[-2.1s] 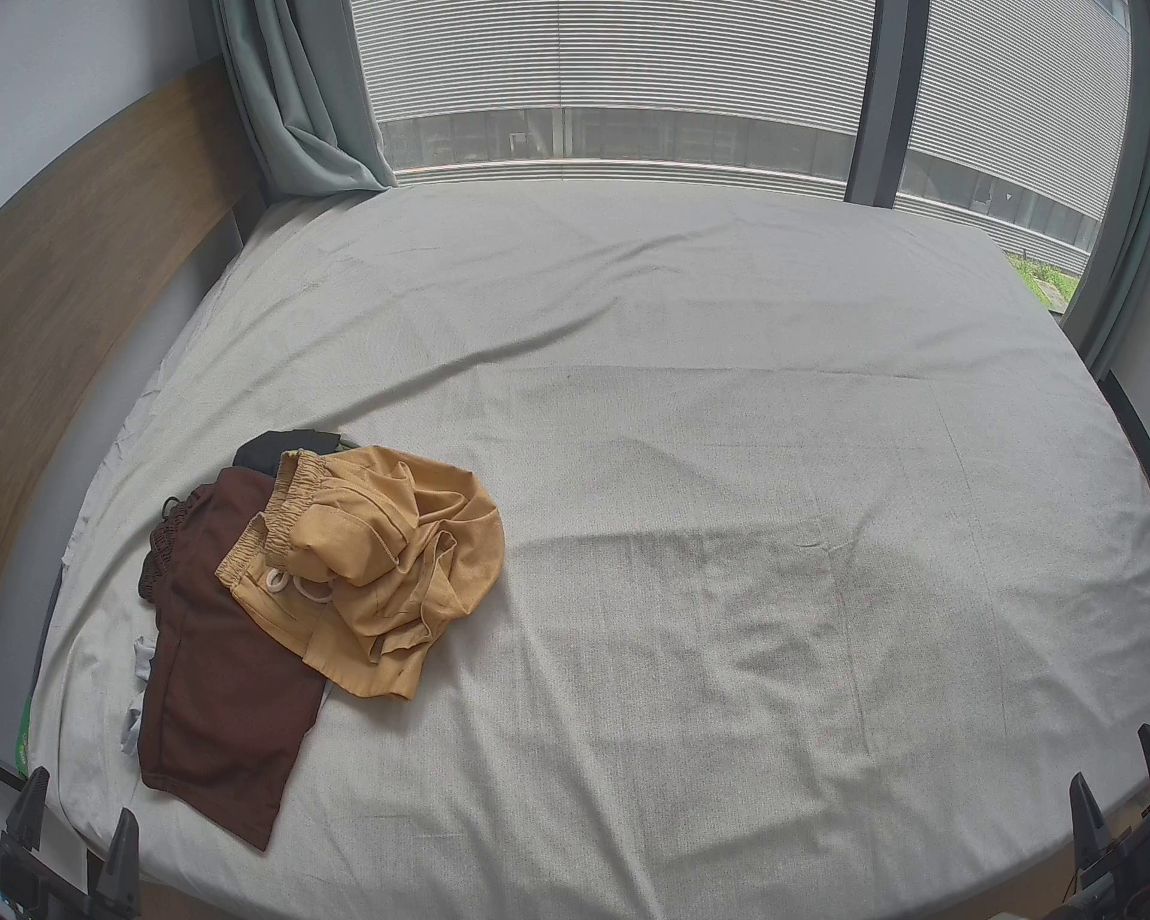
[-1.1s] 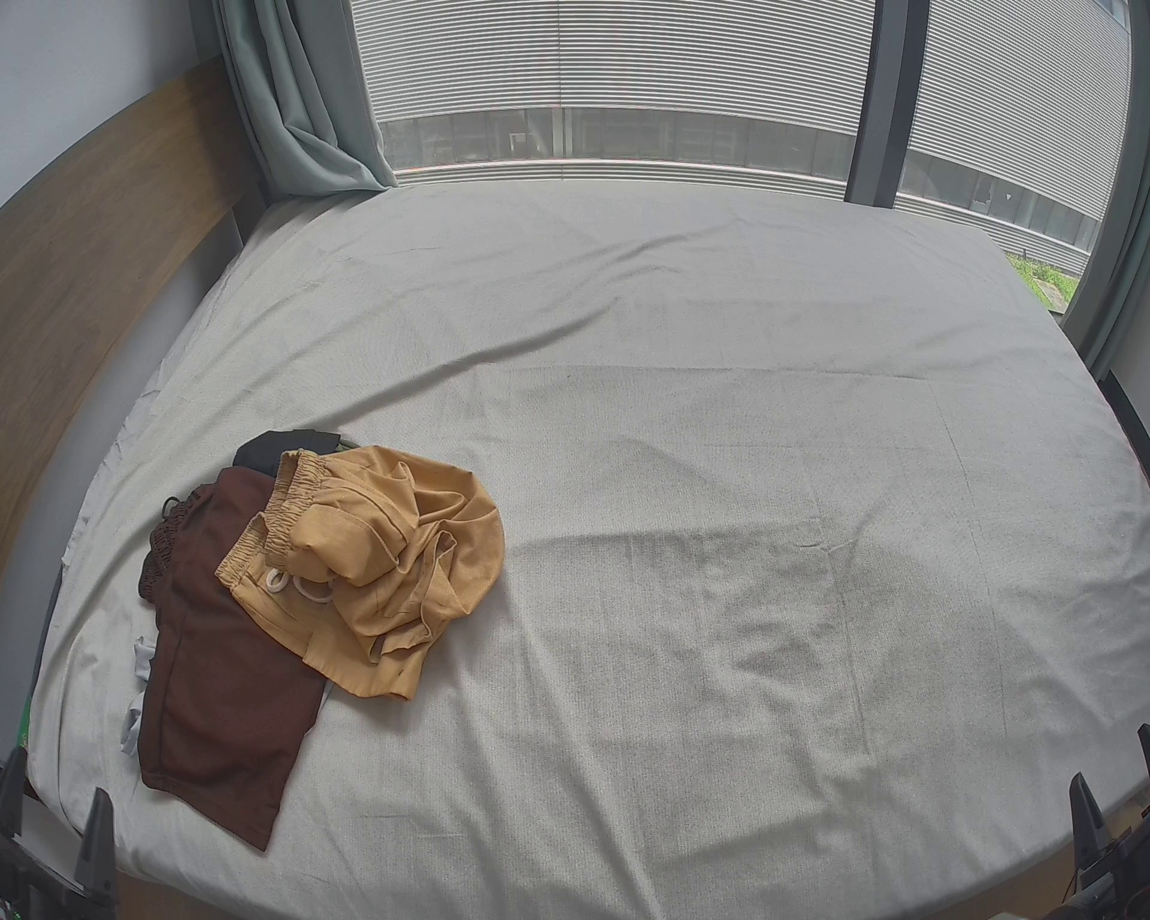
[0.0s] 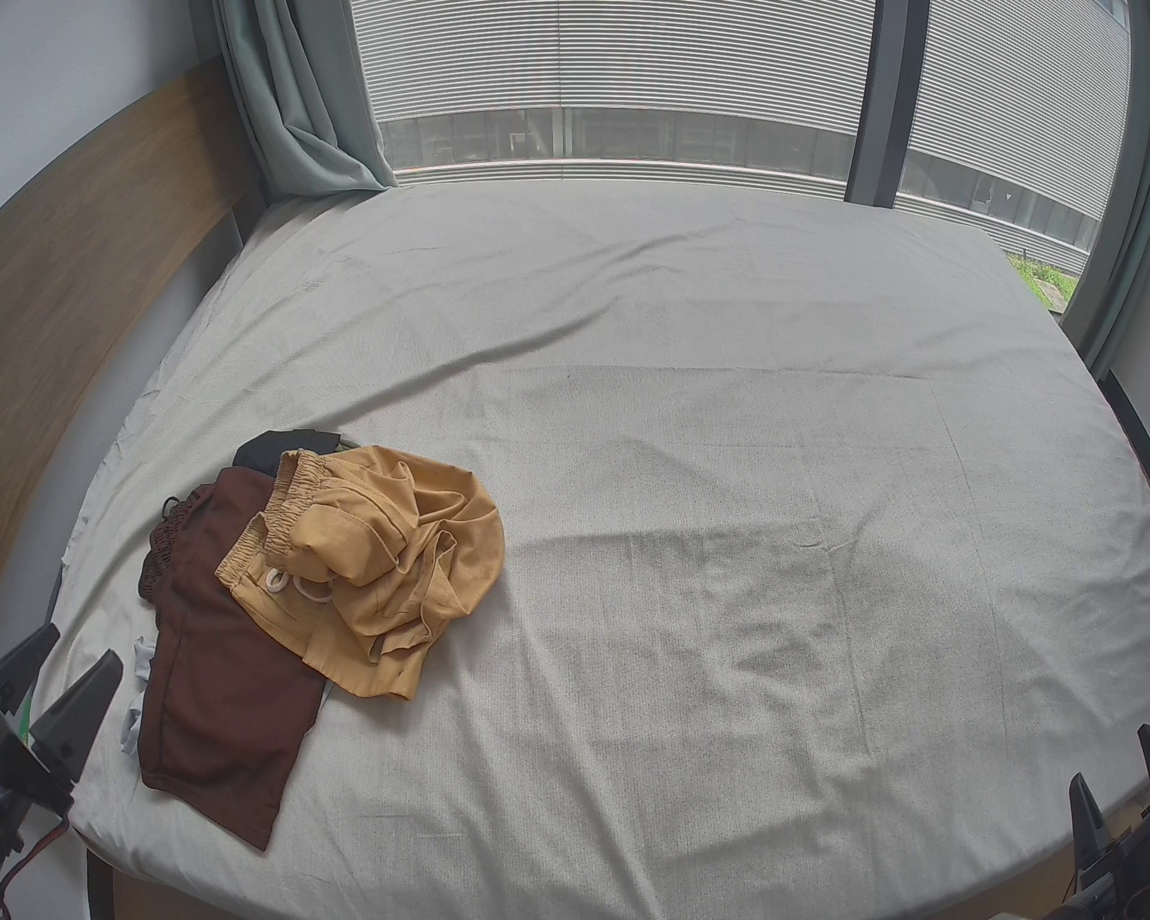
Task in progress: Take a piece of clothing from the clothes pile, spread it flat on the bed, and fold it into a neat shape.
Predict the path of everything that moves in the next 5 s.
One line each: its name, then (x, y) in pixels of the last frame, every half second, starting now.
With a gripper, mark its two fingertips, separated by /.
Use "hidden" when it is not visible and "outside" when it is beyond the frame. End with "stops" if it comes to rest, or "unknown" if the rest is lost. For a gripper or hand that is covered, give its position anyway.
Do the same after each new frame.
robot's left gripper: (58, 631)/(116, 661) (126, 614)/(189, 625) (144, 585)/(193, 583) (174, 542)/(227, 536) (215, 523)/(264, 515) (238, 496)/(285, 485) (263, 491)/(309, 480) (290, 497)/(333, 488) (314, 506)/(357, 500) (321, 503)/(353, 496) (333, 508)/(336, 507)

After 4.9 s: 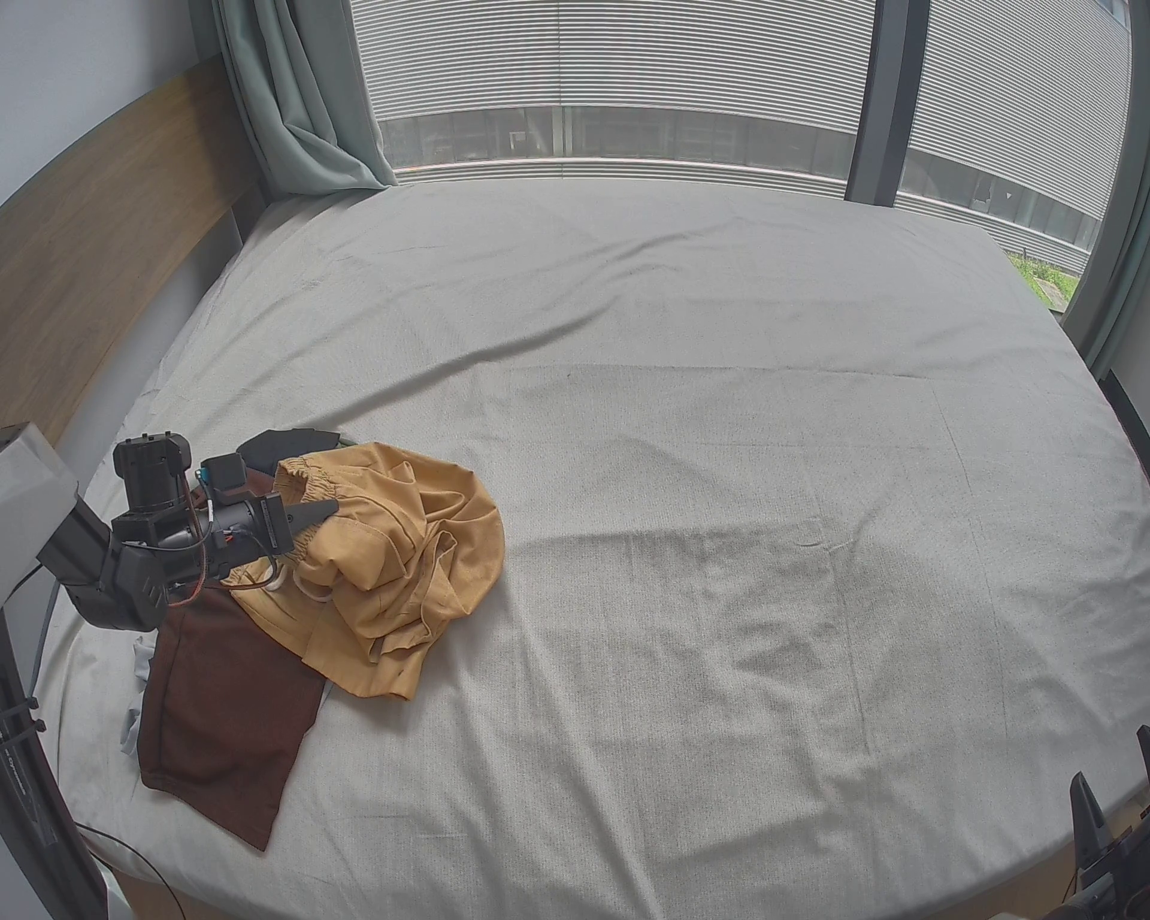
mustard yellow shorts: (372, 561) (374, 561) (379, 562) (386, 570) (393, 570) (400, 571) (420, 573) (492, 579) (576, 622) (669, 656) (773, 653)
robot's left gripper: (334, 508)/(337, 507) (327, 494)/(329, 493) (329, 500)/(331, 499) (333, 496)/(335, 495) (340, 488)/(342, 487) (374, 451)/(376, 447) (405, 413)/(406, 407) (512, 411)/(513, 404) (638, 415)/(640, 407) (789, 454)/(793, 447) (948, 394)/(953, 385)

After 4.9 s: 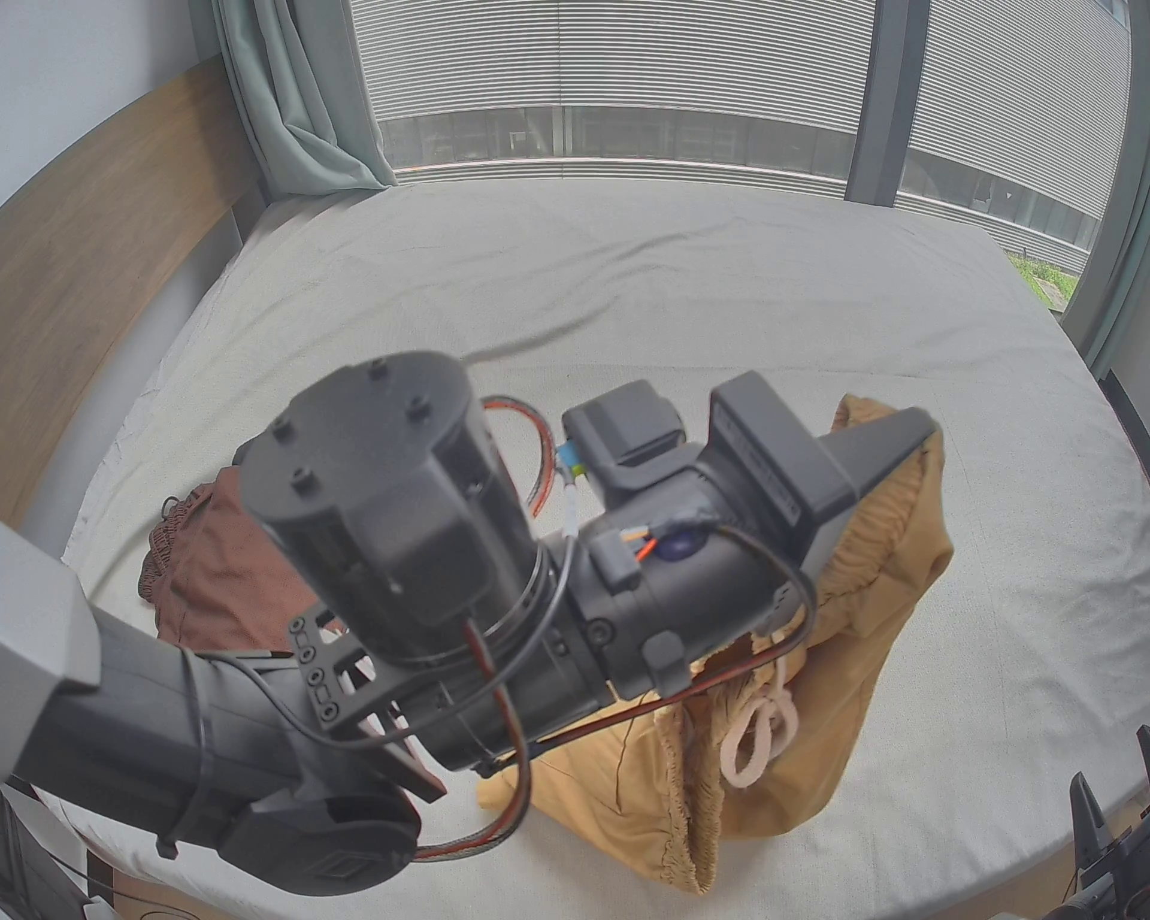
mustard yellow shorts: (746, 674) (880, 571) (704, 615) (676, 623) (657, 629) (643, 633) (630, 637) (625, 636) stops
robot's left gripper: (924, 429)/(928, 420) (953, 263)/(955, 251) (656, 443)/(658, 437) (549, 493)/(550, 488) (484, 518)/(485, 515) (418, 556)/(420, 553) (395, 560)/(398, 559) (391, 554)/(394, 552) (390, 550)/(393, 549) stops
robot's right gripper: (1079, 774)/(1141, 728) (1079, 774)/(1141, 728) (1079, 774)/(1141, 728) (1079, 774)/(1141, 728) (1079, 774)/(1141, 728) (1079, 774)/(1141, 728) (1078, 775)/(1141, 728) (1078, 775)/(1141, 728) (1077, 776)/(1141, 728) (1079, 775)/(1142, 726) outside

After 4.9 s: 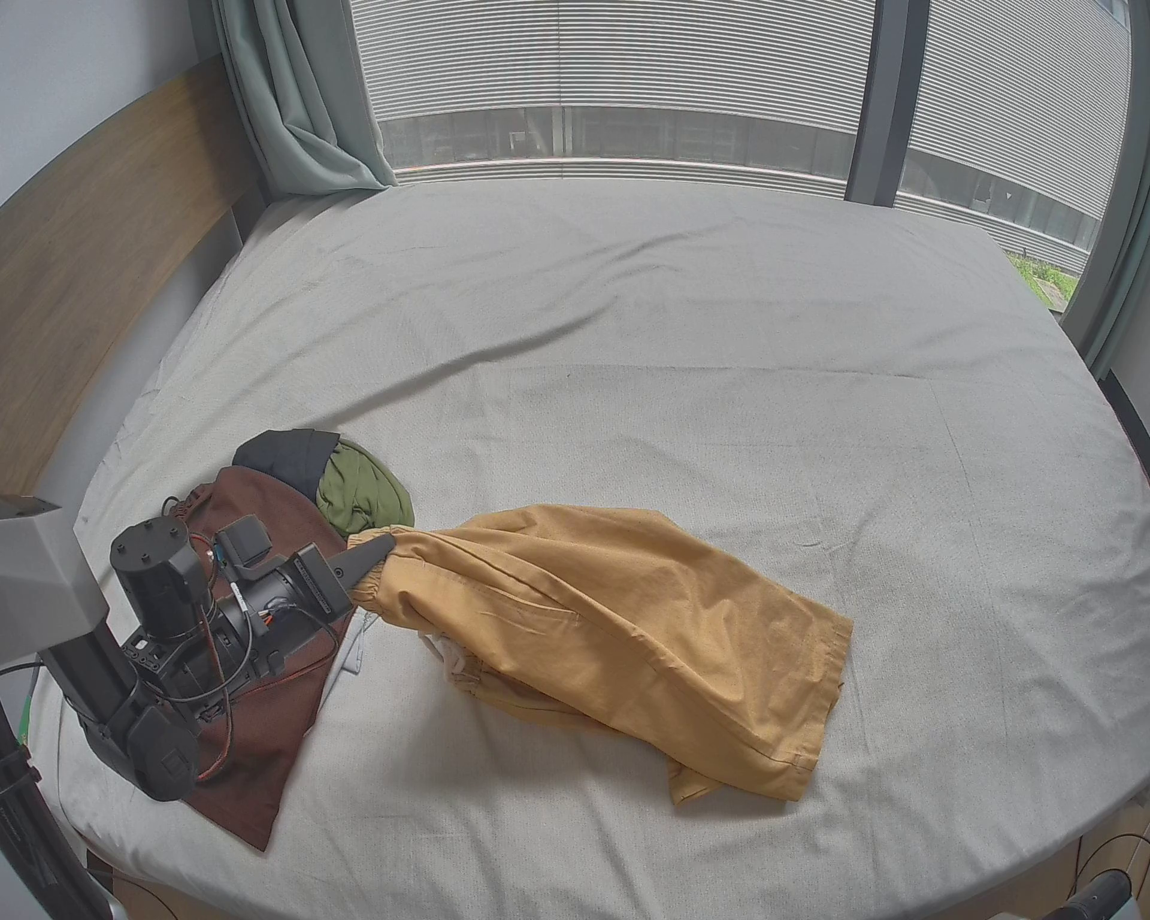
robot's right gripper: outside (1086, 581)/(1122, 554) (1003, 603)/(1029, 566) (949, 649)/(972, 621) (902, 665)/(933, 643) (866, 703)/(904, 687) (829, 727)/(871, 713) (806, 745)/(848, 729) (780, 768)/(823, 753) (764, 762)/(808, 748) (758, 785)/(802, 772)

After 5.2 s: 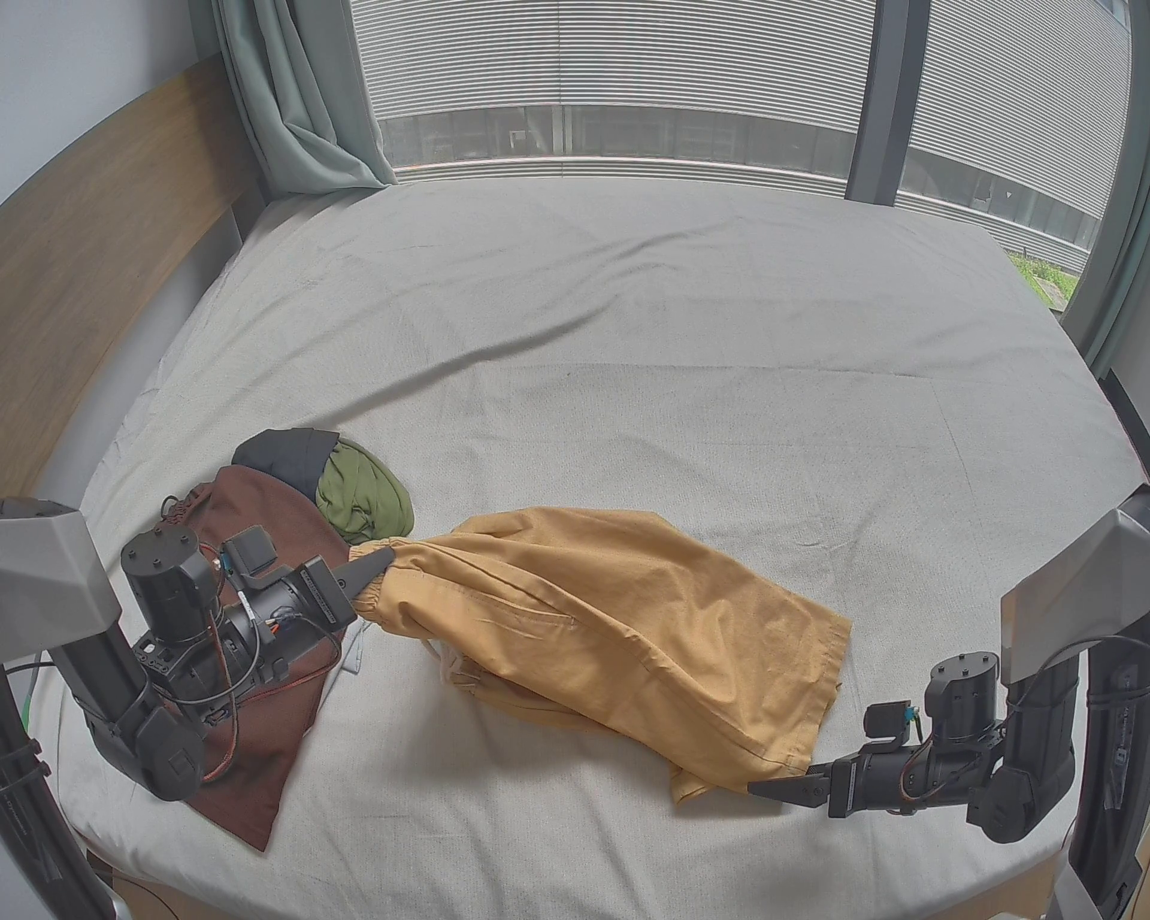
robot's left gripper: (388, 557)/(391, 556) (390, 561)/(393, 559) (385, 563)/(387, 562) (356, 547)/(359, 545) (353, 551)/(355, 549) (365, 562)/(367, 561) stops
robot's right gripper: (751, 784)/(796, 770) (751, 777)/(791, 762) (780, 747)/(782, 746) (833, 629)/(834, 628) (863, 543)/(864, 543) (837, 619)/(839, 619) (817, 659)/(822, 660) (793, 649)/(829, 652) (770, 647)/(806, 648) (757, 632)/(790, 641) (757, 624)/(787, 635)

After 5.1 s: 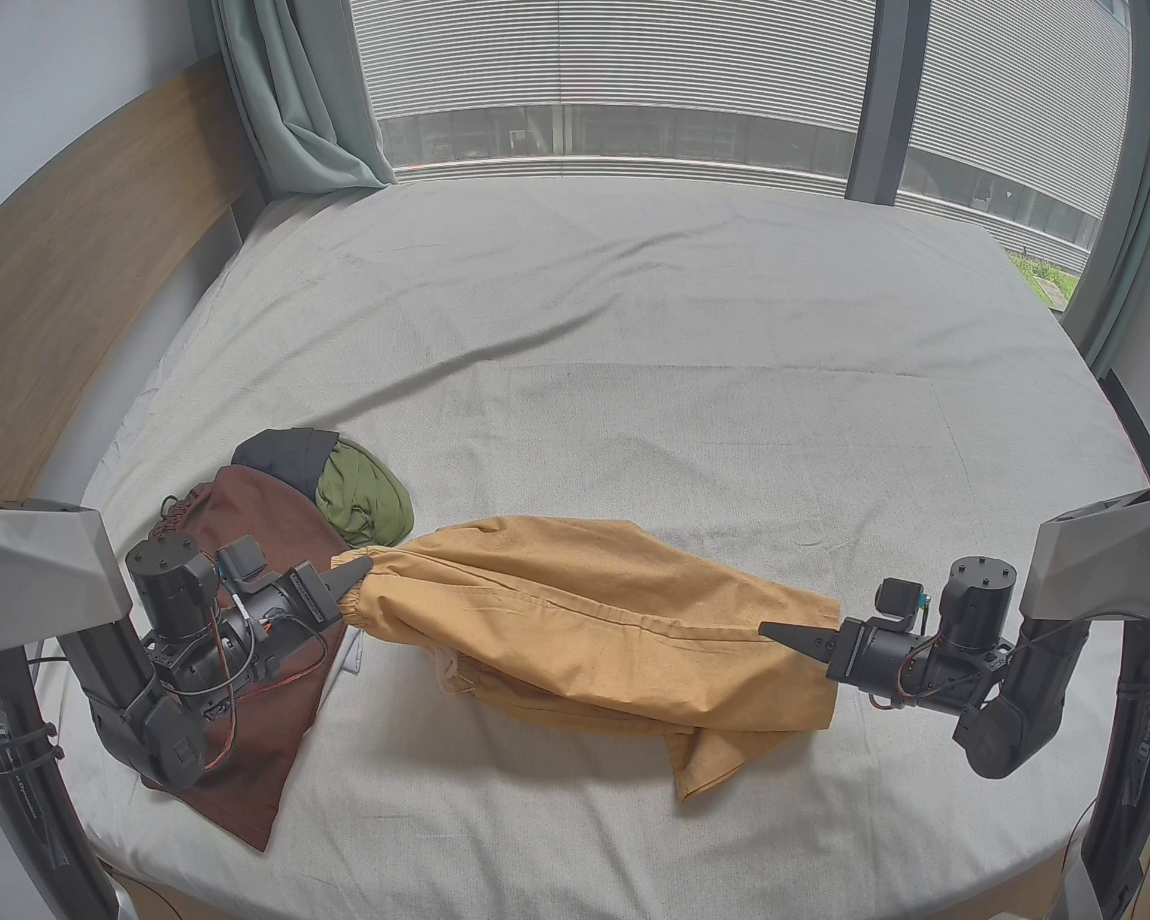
mustard yellow shorts: (606, 638) (607, 636) (604, 622) (593, 604) (588, 595) (584, 589) (584, 582) (585, 579) stops
robot's left gripper: (366, 566)/(369, 564) (365, 562)/(368, 560) (359, 512)/(361, 510) (339, 461)/(341, 458) (325, 446)/(327, 444) (301, 445)/(303, 442) (302, 454)/(304, 452) (302, 461)/(304, 459) stops
robot's right gripper: (763, 625)/(782, 632) (772, 621)/(774, 621) (784, 574)/(786, 574) (807, 524)/(808, 525) (811, 505)/(812, 506) (821, 484)/(822, 485) (837, 465)/(837, 466) (851, 452)/(851, 453) (863, 447)/(864, 448) (869, 446)/(870, 447) (875, 444)/(876, 446)

